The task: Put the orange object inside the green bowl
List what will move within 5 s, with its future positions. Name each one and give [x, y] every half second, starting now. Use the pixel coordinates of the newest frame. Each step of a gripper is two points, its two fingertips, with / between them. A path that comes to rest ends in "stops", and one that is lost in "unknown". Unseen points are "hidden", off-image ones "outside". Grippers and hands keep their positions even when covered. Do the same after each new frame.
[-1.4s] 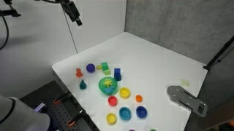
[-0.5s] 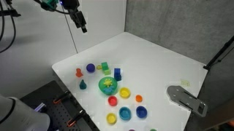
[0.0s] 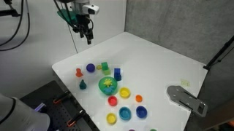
orange toy figure: [79, 73] [79, 73] [79, 73] [79, 73] [79, 73] [79, 73] [79, 73] [79, 73] [79, 71] [74, 74] [73, 74]
gripper: [89, 44]/[83, 38] [89, 55]/[83, 49] [88, 62]/[81, 56] [85, 65]/[78, 60] [85, 66]/[78, 60] [82, 68]/[75, 63] [81, 73]/[73, 68] [81, 74]/[74, 71] [78, 71]/[75, 70] [77, 61]/[77, 61] [79, 62]/[75, 60]

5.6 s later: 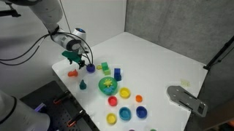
orange toy figure: [73, 74] [73, 74] [72, 74] [70, 73] [69, 71] [69, 71] [69, 71] [69, 71] [68, 71] [70, 70] [71, 69]
gripper: [79, 69]/[71, 64] [80, 73]/[72, 68] [78, 74]/[70, 69] [76, 72]/[73, 70] [77, 68]/[76, 68] [78, 67]/[75, 65] [76, 70]/[69, 64] [74, 73]/[67, 67] [71, 72]/[65, 68] [70, 70]/[68, 69] [73, 69]/[72, 69]

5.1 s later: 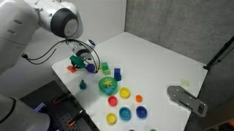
orange toy figure: [72, 68] [76, 65] [80, 59] [87, 60] [96, 67] [105, 74] [110, 80] [112, 84] stops
gripper: [74, 69]/[73, 68] [78, 65]/[77, 65] [81, 59]/[80, 59] [88, 60]/[87, 59] [97, 65]/[96, 64] [106, 74]/[105, 73] [109, 80]/[107, 77] [103, 76]/[96, 70] [89, 64]/[81, 57] [83, 53]/[77, 46] [78, 47]/[73, 41]

